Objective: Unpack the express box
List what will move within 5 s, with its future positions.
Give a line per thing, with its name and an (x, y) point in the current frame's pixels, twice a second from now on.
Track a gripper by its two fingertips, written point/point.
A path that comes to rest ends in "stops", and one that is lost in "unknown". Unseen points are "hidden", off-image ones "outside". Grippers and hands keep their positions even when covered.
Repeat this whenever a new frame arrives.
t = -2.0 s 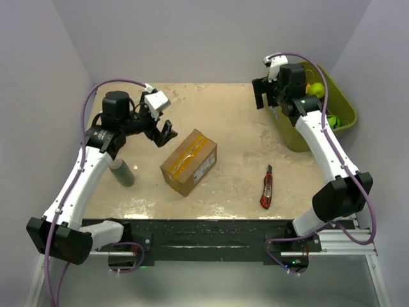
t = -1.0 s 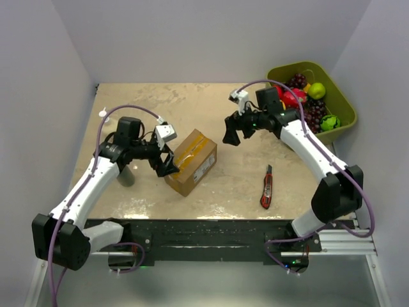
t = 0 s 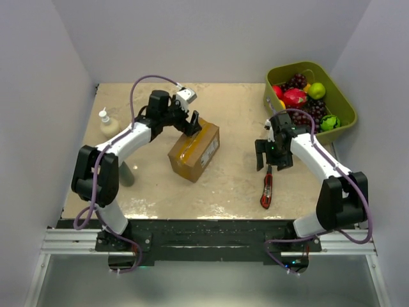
red and black utility knife: (267, 187) (267, 187) (267, 187) (267, 187) (262, 183) (242, 135) (231, 124) (230, 124) (227, 125) (223, 125) (221, 124)
robot's left gripper: (188, 116)/(201, 128) (190, 93)/(204, 105) (182, 86)/(197, 99) (185, 92)/(198, 104) (186, 89)/(199, 101) (197, 100)/(204, 112) (207, 102)/(215, 112) (219, 108)/(226, 116) (226, 114)/(227, 116) (223, 118)/(223, 119) (219, 112)/(219, 113)
robot's right gripper: (258, 169)/(278, 169) (262, 187)/(277, 187) (262, 188)/(273, 188) (260, 187)/(273, 188) (261, 186)/(268, 186) (241, 139)/(247, 134) (231, 128)/(236, 123) (229, 129)/(233, 123) (228, 128)/(233, 122) (225, 137)/(238, 119) (219, 151)/(223, 141)

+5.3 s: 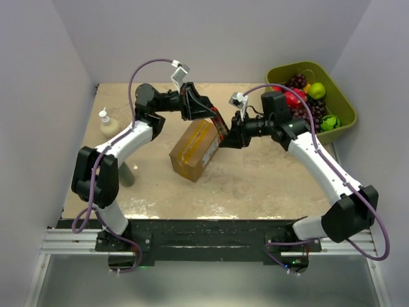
robot's left gripper: (217, 111)/(217, 112) (181, 86)/(187, 100) (211, 102)/(214, 122) (217, 106)/(218, 121) (216, 114)/(216, 126) (219, 124)/(219, 125) (211, 132)/(211, 133) (210, 119)/(210, 120) (209, 118)/(209, 119) (208, 100)/(209, 112) (219, 122)/(218, 133)
robot's right gripper: (220, 144)/(221, 141) (236, 139)/(237, 135) (241, 137)/(242, 133) (238, 140)/(238, 136) (238, 139)/(239, 136) (239, 140)/(240, 136) (237, 130)/(245, 115) (227, 129)/(230, 119) (224, 121)/(224, 119) (233, 123)/(233, 120) (229, 128)/(230, 124)

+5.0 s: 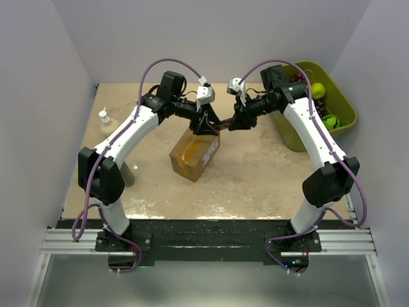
red and black utility knife: (220, 126) (219, 127) (220, 127) (221, 124) (221, 121) (220, 126) (223, 116) (233, 105) (246, 99) (242, 118) (241, 134)
robot's left gripper: (219, 122)/(219, 133) (218, 125)/(218, 132) (218, 130)/(218, 133) (220, 127)/(220, 129) (221, 124)/(221, 126) (220, 128)/(220, 130) (218, 125)/(218, 130) (179, 99)/(189, 112) (175, 129)/(181, 138) (178, 173)/(178, 173) (175, 151)/(175, 151)
robot's right gripper: (229, 128)/(230, 124) (226, 130)/(227, 126) (228, 125)/(232, 114) (223, 129)/(224, 119) (222, 125)/(222, 120) (222, 125)/(222, 121) (219, 121)/(220, 119) (237, 96)/(240, 93) (243, 96)/(247, 95) (225, 115)/(229, 113) (236, 134)/(239, 132)

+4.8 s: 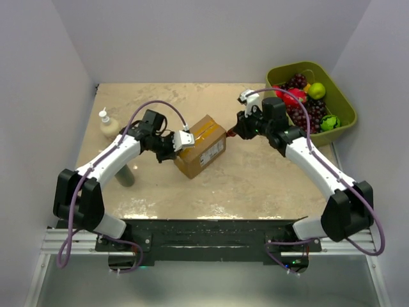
red and black utility knife: (239, 130) (243, 140) (241, 114) (229, 88) (218, 96) (207, 111) (204, 117) (200, 121) stops
robot's left gripper: (176, 158)/(176, 158) (171, 136)/(177, 149) (173, 132)/(179, 152) (177, 110)/(184, 120) (186, 114)/(189, 120) (190, 124)/(194, 129) stops
robot's right gripper: (233, 130)/(236, 127) (241, 141)/(244, 139) (239, 109)/(243, 106) (231, 83)/(234, 80) (215, 98)/(216, 94) (207, 111)/(207, 107) (201, 125)/(200, 120) (196, 122)/(196, 118) (197, 125)/(197, 121) (197, 124)/(197, 120) (200, 122)/(199, 117)

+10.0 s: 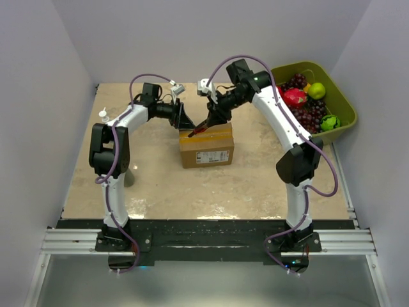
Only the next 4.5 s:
cardboard box with yellow tape: (206, 145) (206, 145) (207, 145) (208, 145) (207, 140) (206, 140) (206, 137) stops
red and black utility knife: (204, 125) (209, 124) (212, 123) (221, 123) (226, 120) (226, 120) (229, 119) (233, 121) stops
robot's left gripper: (193, 123)/(196, 128) (193, 123)/(197, 128) (193, 122)/(197, 127) (194, 121)/(197, 126) (201, 103)/(204, 118) (208, 130)/(208, 147) (207, 128)/(205, 146) stops
robot's right gripper: (208, 124)/(208, 120) (213, 123)/(213, 119) (217, 123)/(216, 118) (223, 122)/(223, 118) (228, 120)/(228, 116) (229, 120)/(229, 116) (236, 119)/(236, 114) (247, 114)/(247, 110) (237, 123)/(237, 119) (235, 118)/(235, 114)

